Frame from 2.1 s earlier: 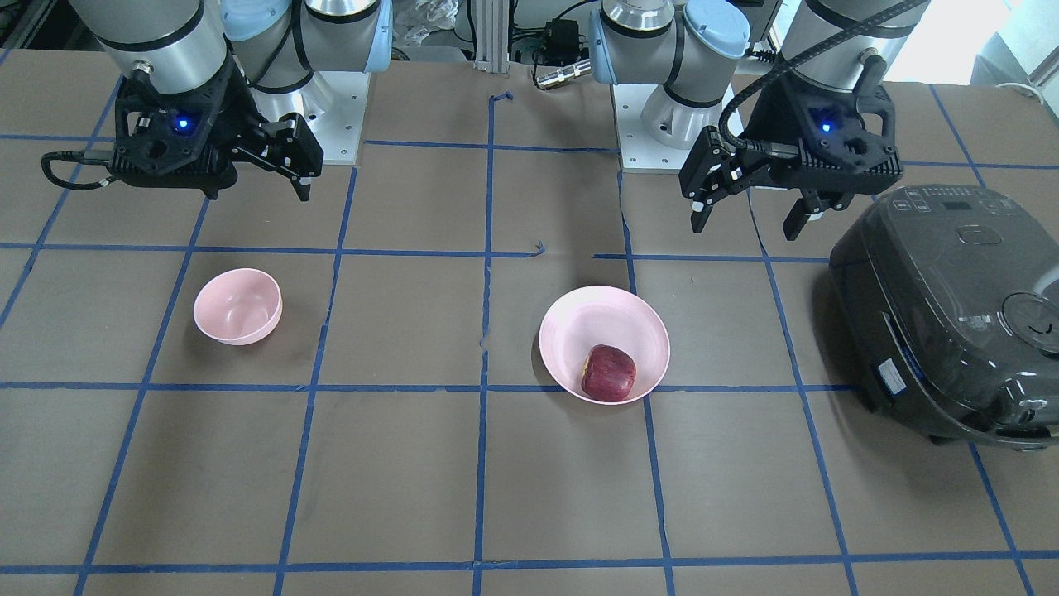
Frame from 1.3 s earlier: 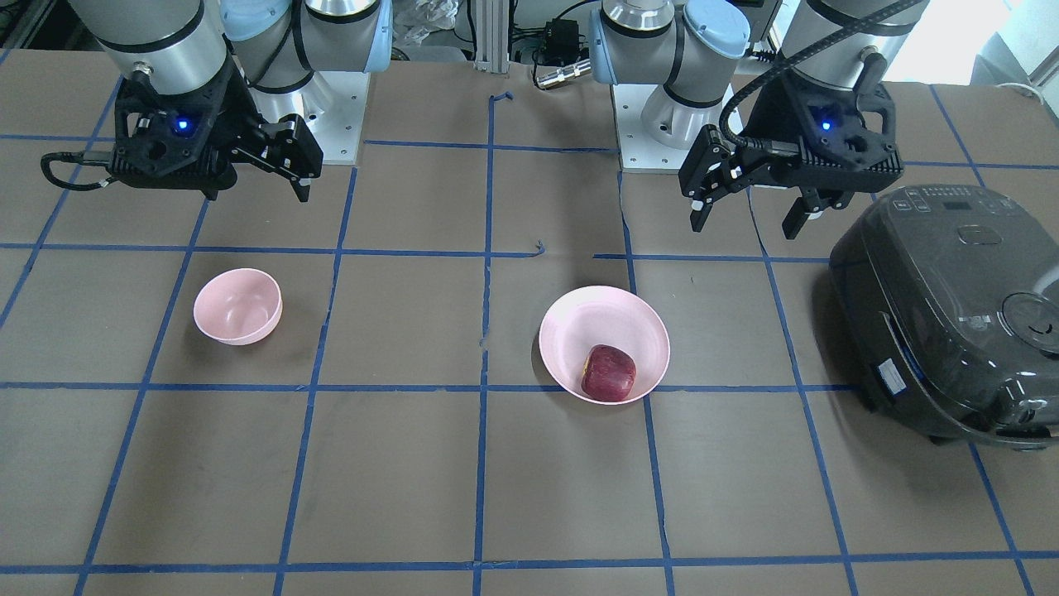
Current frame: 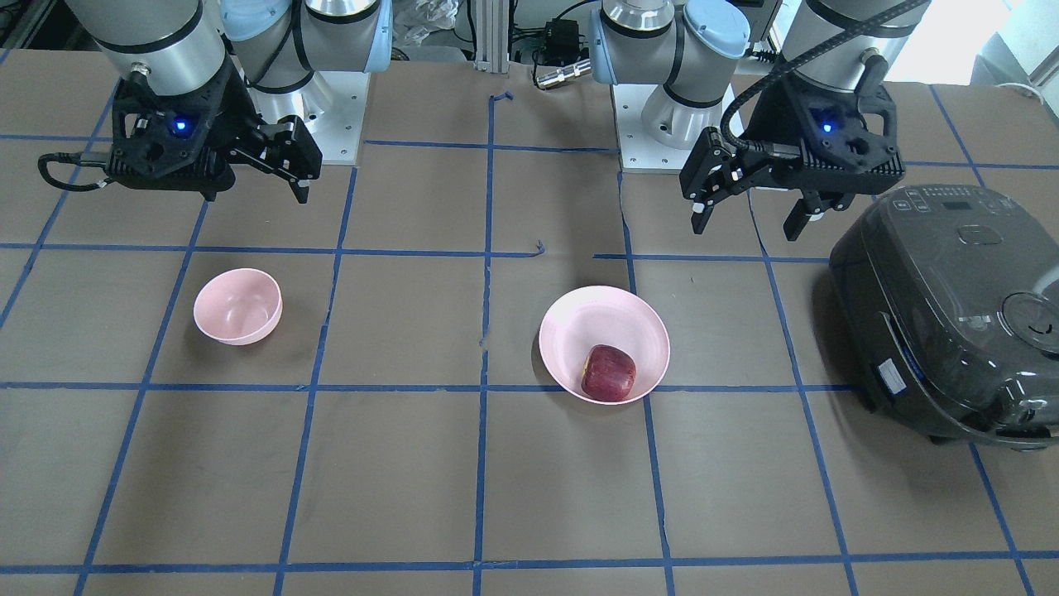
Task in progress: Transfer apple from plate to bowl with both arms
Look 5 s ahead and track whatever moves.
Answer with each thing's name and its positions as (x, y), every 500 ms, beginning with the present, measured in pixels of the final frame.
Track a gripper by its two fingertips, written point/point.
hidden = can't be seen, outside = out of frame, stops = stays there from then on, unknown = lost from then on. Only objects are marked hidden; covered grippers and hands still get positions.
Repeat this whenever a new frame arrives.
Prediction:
small pink bowl: (238, 306) (238, 306) (238, 306) (238, 306) (238, 306) (238, 306) (238, 306) (241, 308) (253, 310) (300, 312) (348, 313)
robot's left gripper: (785, 234)/(701, 228) (789, 227)/(705, 223) (790, 226)/(707, 225) (798, 223)/(714, 224) (792, 227)/(708, 226) (766, 245)/(686, 242) (700, 302)/(631, 297) (669, 342)/(606, 334) (653, 378)/(591, 369) (645, 390)/(585, 381) (641, 386)/(584, 379)
robot's right gripper: (301, 197)/(218, 195) (300, 200)/(217, 197) (298, 210)/(216, 208) (240, 247)/(157, 248) (183, 292)/(106, 305) (199, 313)/(132, 330) (231, 315)/(172, 331) (234, 316)/(198, 326) (213, 322)/(210, 322) (238, 330)/(235, 331) (327, 329)/(325, 330)

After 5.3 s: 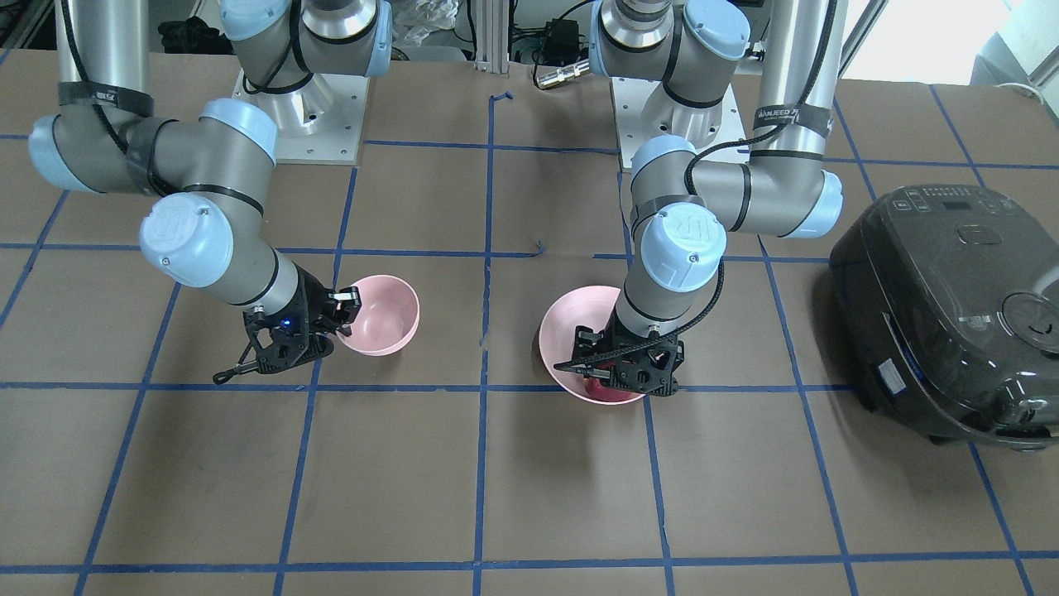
dark red apple: (607, 372) (607, 363) (606, 354) (557, 338) (456, 314) (403, 309) (392, 321) (384, 313) (377, 301) (383, 295) (397, 294)
robot's left gripper: (637, 385)/(588, 378) (646, 374)/(599, 368) (651, 362)/(600, 356) (600, 350)/(548, 346) (483, 320)/(430, 315) (414, 303)/(363, 298) (412, 316)/(362, 312) (424, 322)/(362, 312) (475, 331)/(407, 321) (577, 323)/(506, 315) (699, 289)/(623, 282)
robot's right gripper: (346, 328)/(344, 329) (362, 326)/(360, 326) (375, 320)/(340, 330) (331, 315)/(266, 328) (233, 290)/(153, 297) (208, 283)/(124, 288) (207, 282)/(123, 287) (207, 282)/(123, 287) (202, 274)/(115, 279) stops

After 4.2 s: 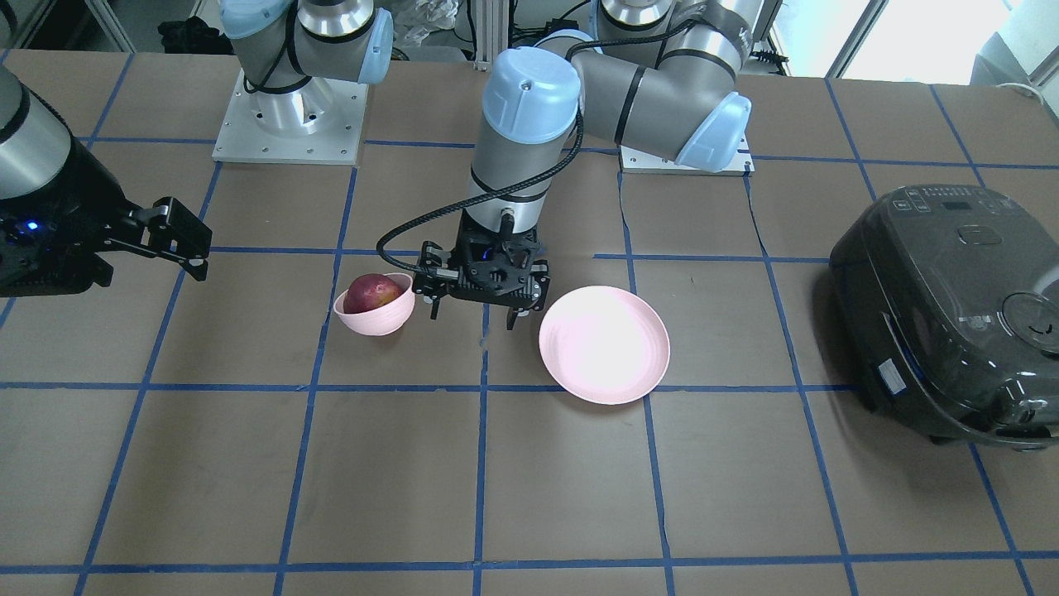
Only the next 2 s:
dark red apple: (374, 296) (388, 295) (402, 293) stops
small pink bowl: (376, 306) (386, 305) (396, 303) stops
robot's left gripper: (505, 329)/(435, 320) (632, 316)/(560, 309) (717, 269)/(639, 263) (738, 249)/(655, 244) (742, 258)/(660, 253)
robot's right gripper: (202, 273)/(114, 277) (203, 273)/(116, 276) (204, 272)/(117, 274) (222, 270)/(135, 269) (262, 263)/(176, 257)

